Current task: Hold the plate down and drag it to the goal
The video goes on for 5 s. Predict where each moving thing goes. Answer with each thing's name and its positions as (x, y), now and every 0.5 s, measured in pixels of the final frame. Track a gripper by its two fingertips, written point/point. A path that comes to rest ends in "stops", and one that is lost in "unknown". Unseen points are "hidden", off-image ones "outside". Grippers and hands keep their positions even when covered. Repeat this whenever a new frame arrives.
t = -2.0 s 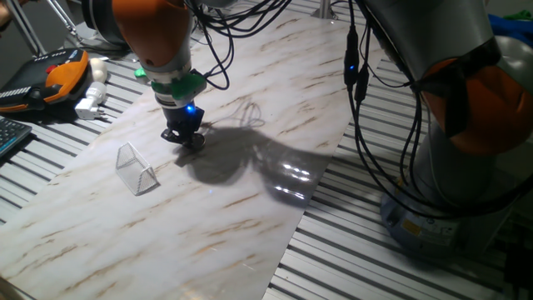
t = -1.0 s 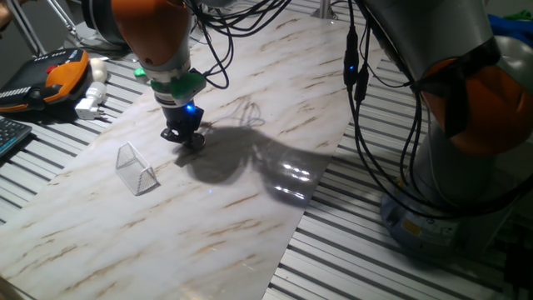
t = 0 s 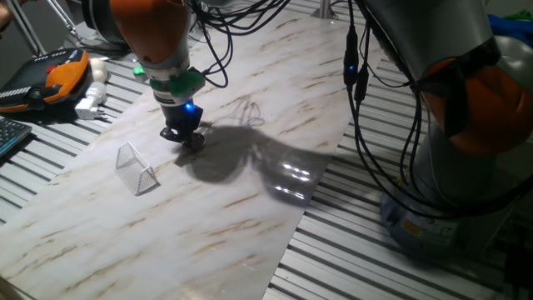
small metal plate: (194, 141) (194, 141) (194, 141) (194, 141) (194, 141) (194, 141) (194, 141) (193, 141) (191, 142) (188, 144) (183, 147)
gripper: (186, 145)/(186, 145) (186, 145)/(186, 145) (186, 145)/(186, 145) (186, 145)/(186, 145) (187, 145)/(187, 145) (186, 144)/(186, 144) (187, 145)/(187, 145) (186, 145)/(186, 145) (184, 146)/(184, 146) (180, 148)/(180, 148) (176, 151)/(176, 151)

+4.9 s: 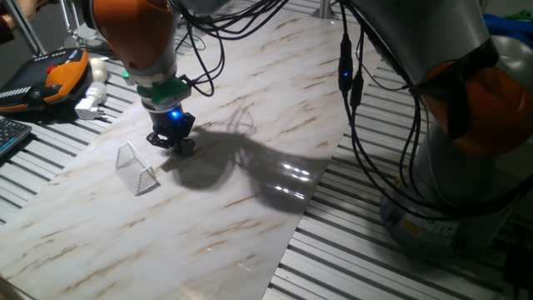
small metal plate: (184, 147) (180, 150) (178, 151) stops
gripper: (177, 151)/(177, 151) (173, 153)/(173, 153) (170, 155)/(170, 155) (167, 156)/(167, 156) (165, 157)/(165, 157) (164, 155)/(164, 155) (164, 150)/(164, 150) stops

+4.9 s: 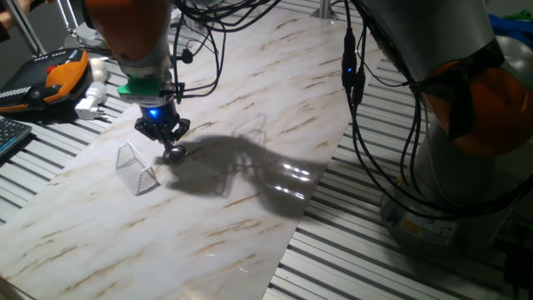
gripper: (168, 148)/(168, 148) (169, 147)/(169, 147) (170, 147)/(170, 147) (170, 148)/(170, 148) (176, 145)/(176, 145) (184, 142)/(184, 142) (186, 142)/(186, 142) (187, 143)/(187, 143) (187, 144)/(187, 144) (184, 146)/(184, 146) (182, 148)/(182, 148)

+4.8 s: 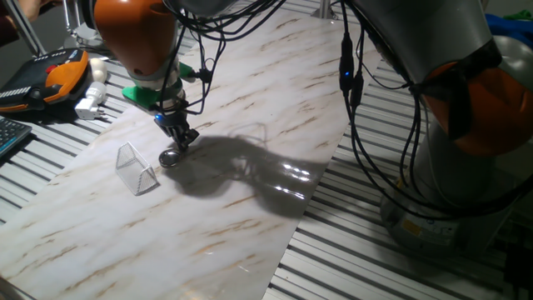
small metal plate: (170, 157) (166, 160) (163, 163) (160, 165) (158, 166) (155, 168) (152, 169) (149, 171) (147, 172) stops
gripper: (183, 147)/(183, 147) (180, 151)/(180, 151) (176, 154)/(176, 154) (174, 156)/(174, 156) (173, 157)/(173, 157) (170, 160)/(170, 160) (168, 162)/(168, 162) (165, 164)/(165, 164) (164, 164)/(164, 164) stops

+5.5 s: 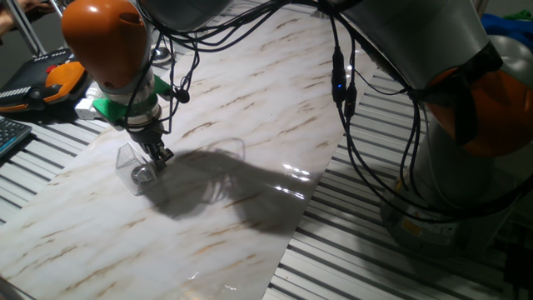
gripper: (160, 166)/(160, 166) (160, 165)/(160, 165) (162, 158)/(162, 158) (164, 156)/(164, 156) (164, 152)/(164, 152) (168, 139)/(168, 139) (172, 136)/(172, 136) (172, 136)/(172, 136) (172, 136)/(172, 136) (170, 136)/(170, 136) (167, 131)/(167, 131)

